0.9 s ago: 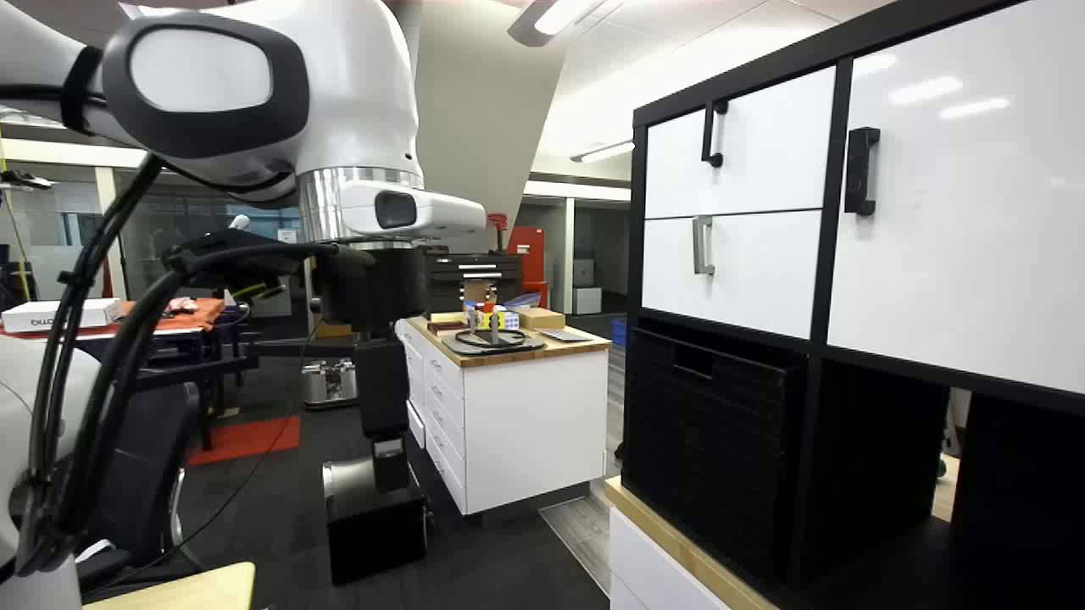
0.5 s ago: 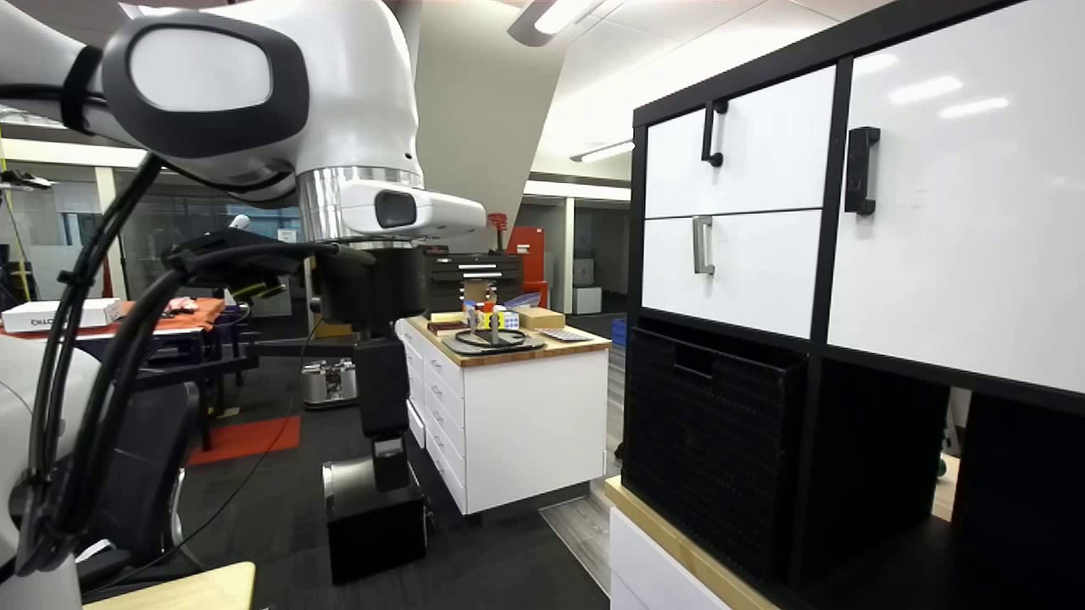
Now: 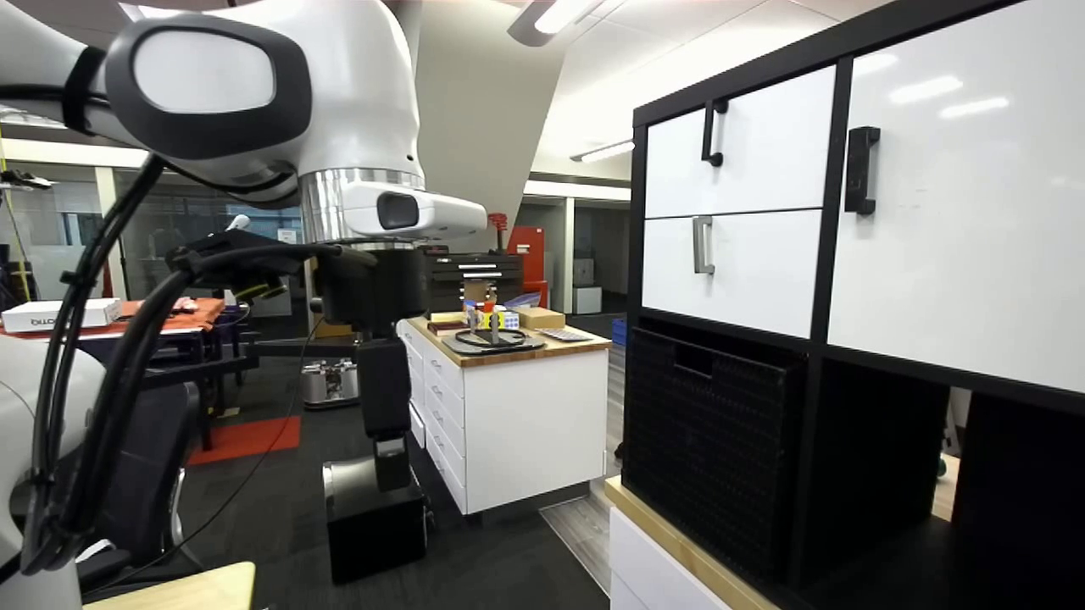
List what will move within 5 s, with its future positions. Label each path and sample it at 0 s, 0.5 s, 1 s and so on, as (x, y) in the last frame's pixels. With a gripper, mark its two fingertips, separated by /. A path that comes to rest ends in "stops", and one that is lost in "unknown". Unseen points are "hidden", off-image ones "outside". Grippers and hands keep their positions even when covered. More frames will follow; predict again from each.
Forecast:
gripper: (398, 486)/(394, 447) (463, 472)/(439, 441) (550, 471)/(506, 448) (622, 441)/(567, 428) (634, 422)/(579, 413) (633, 422)/(578, 413) (624, 407)/(570, 403) (636, 380)/(583, 388) (652, 345)/(604, 363) (658, 338)/(613, 361) (665, 333)/(623, 359)

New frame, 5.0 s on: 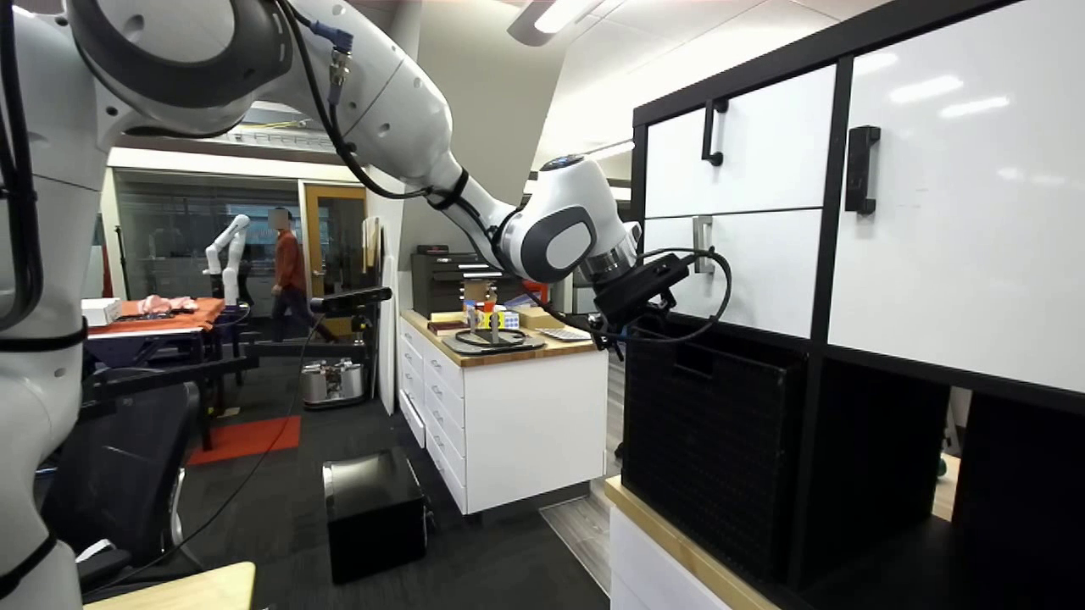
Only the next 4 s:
black woven basket: (719, 447) (719, 447) (719, 447) (716, 449) (699, 453) (686, 458) stops
gripper: (665, 333)/(623, 359) (667, 342)/(626, 367) (662, 350)/(633, 369) (657, 351)/(647, 358) (625, 359)/(622, 360) (600, 365)/(589, 370) (589, 365)/(551, 369) (596, 337)/(542, 332) (592, 345)/(543, 335)

